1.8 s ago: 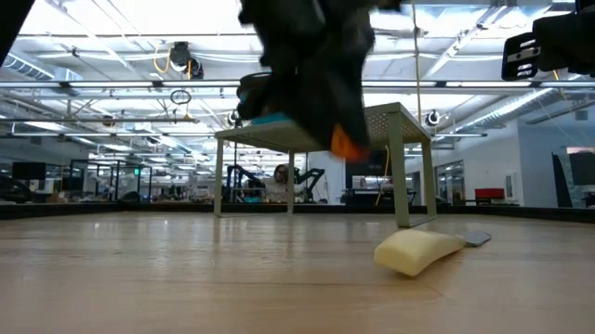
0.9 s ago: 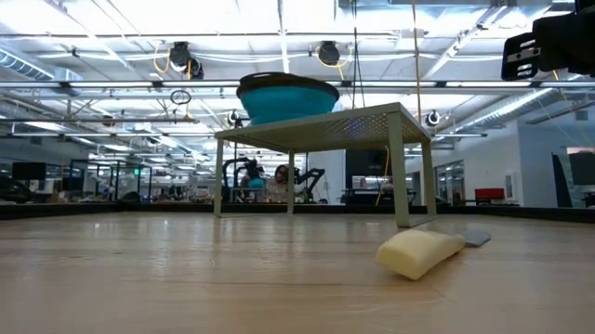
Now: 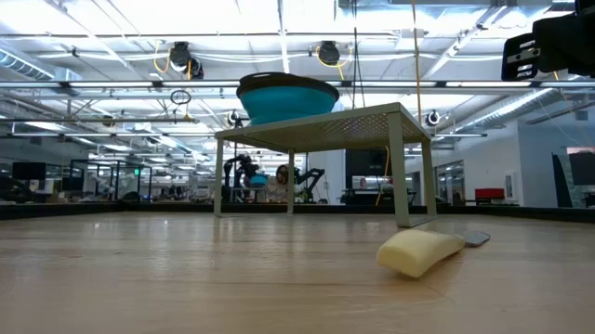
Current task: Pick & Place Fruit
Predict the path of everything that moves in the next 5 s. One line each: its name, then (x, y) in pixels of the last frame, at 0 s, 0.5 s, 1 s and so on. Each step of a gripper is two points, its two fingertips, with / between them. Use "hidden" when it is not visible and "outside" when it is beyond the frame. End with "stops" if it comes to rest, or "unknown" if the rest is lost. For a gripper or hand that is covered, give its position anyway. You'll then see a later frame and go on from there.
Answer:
robot's left gripper: outside outside outside (325, 38)/(331, 31) (290, 83)/(296, 80) (286, 98)/(292, 95) (286, 103)/(292, 101) (278, 107)/(291, 103) (270, 80)/(287, 70) (252, 13)/outside outside

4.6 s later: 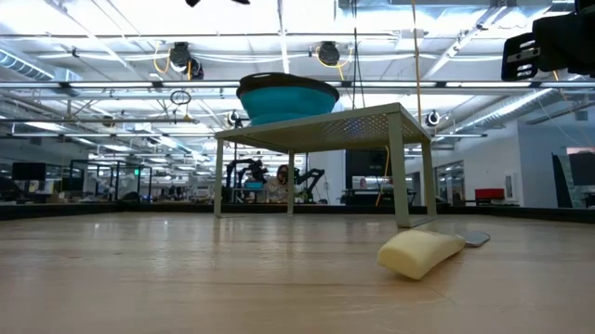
robot's left gripper: (250, 4)/outside outside outside (236, 5)/outside (205, 17)/outside (175, 22)/outside (154, 41)/(140, 12) (149, 42)/(132, 12) (143, 40)/(122, 11) (121, 19)/outside (109, 22)/outside
robot's right gripper: (531, 40)/(531, 40) (531, 40)/(531, 40) (531, 40)/(531, 40) (530, 38)/(530, 38) (496, 30)/(496, 30) (477, 13)/(477, 13) outside outside outside outside outside

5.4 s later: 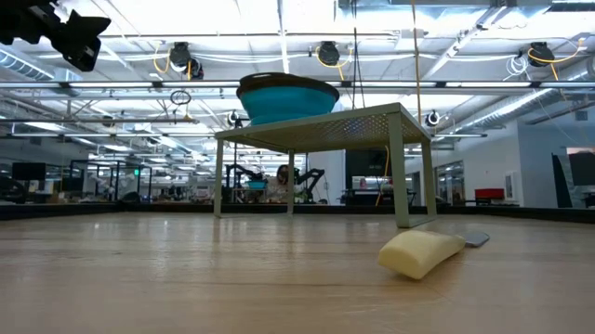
robot's right gripper: outside outside outside outside outside (436, 69)/(436, 69) (424, 84)/(449, 89) (395, 132)/(476, 152) (388, 181)/(459, 200) (393, 204)/(458, 221) (397, 251)/(465, 269)

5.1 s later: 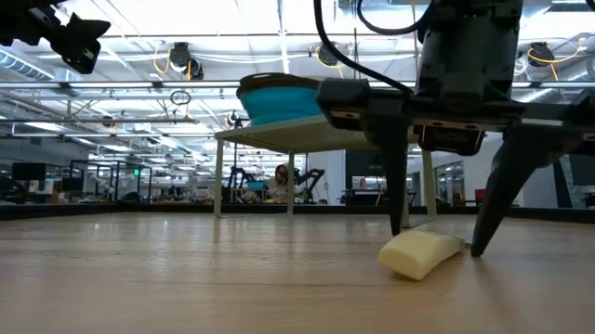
knife with cream handle: (430, 250) (430, 250) (447, 246) (468, 239) (507, 192) (550, 102) (569, 63) (572, 57) (548, 51) (463, 29) hidden
robot's right gripper: (398, 252)/(465, 269) (414, 257)/(458, 267) (433, 261)/(449, 264) (435, 258)/(450, 261) (457, 223)/(473, 226) (519, 130)/(535, 131) (568, 74)/(583, 73) (591, 60)/outside (549, 66)/(561, 66) (428, 38)/(434, 43) (361, 8)/(365, 14)

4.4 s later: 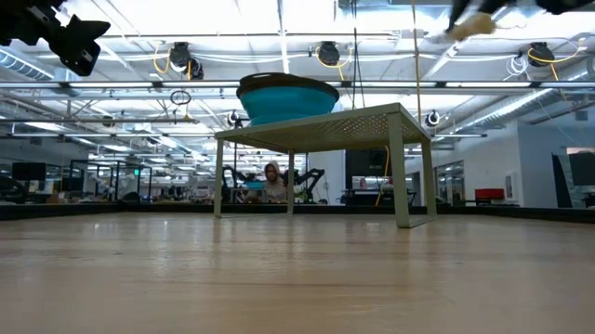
knife with cream handle: (463, 29) hidden hidden (347, 39) (355, 61) (358, 80) (359, 95) (359, 100) (355, 108) stops
robot's right gripper: (447, 49)/(454, 53) (374, 11)/(378, 16) (341, 19)/(345, 24) (347, 51)/(351, 55) (358, 76)/(362, 79) (359, 97)/(364, 99) (362, 103)/(366, 105) (362, 114)/(367, 116) (361, 128)/(365, 130) stops

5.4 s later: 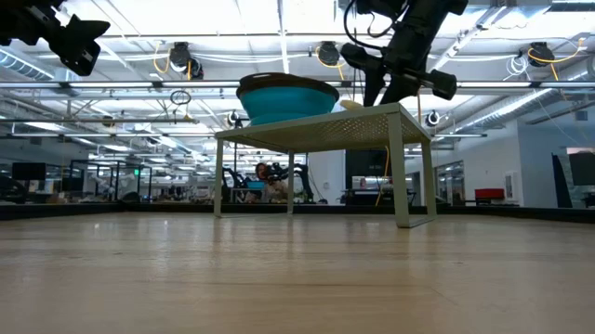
robot's left gripper: (108, 26)/outside (108, 26)/outside (109, 23)/outside (108, 23)/outside (108, 24)/outside (108, 24)/outside (109, 24)/outside (114, 24)/outside (117, 25)/(88, 0) (117, 26)/(89, 3) (132, 50)/(105, 29)
robot's right gripper: (365, 125)/(371, 128) (363, 124)/(374, 129) (367, 98)/(374, 102) (381, 57)/(381, 57) (378, 30)/(378, 30) outside outside (419, 12)/(419, 12) (450, 27)/(449, 27) (465, 42)/(465, 42) (467, 68)/(467, 68)

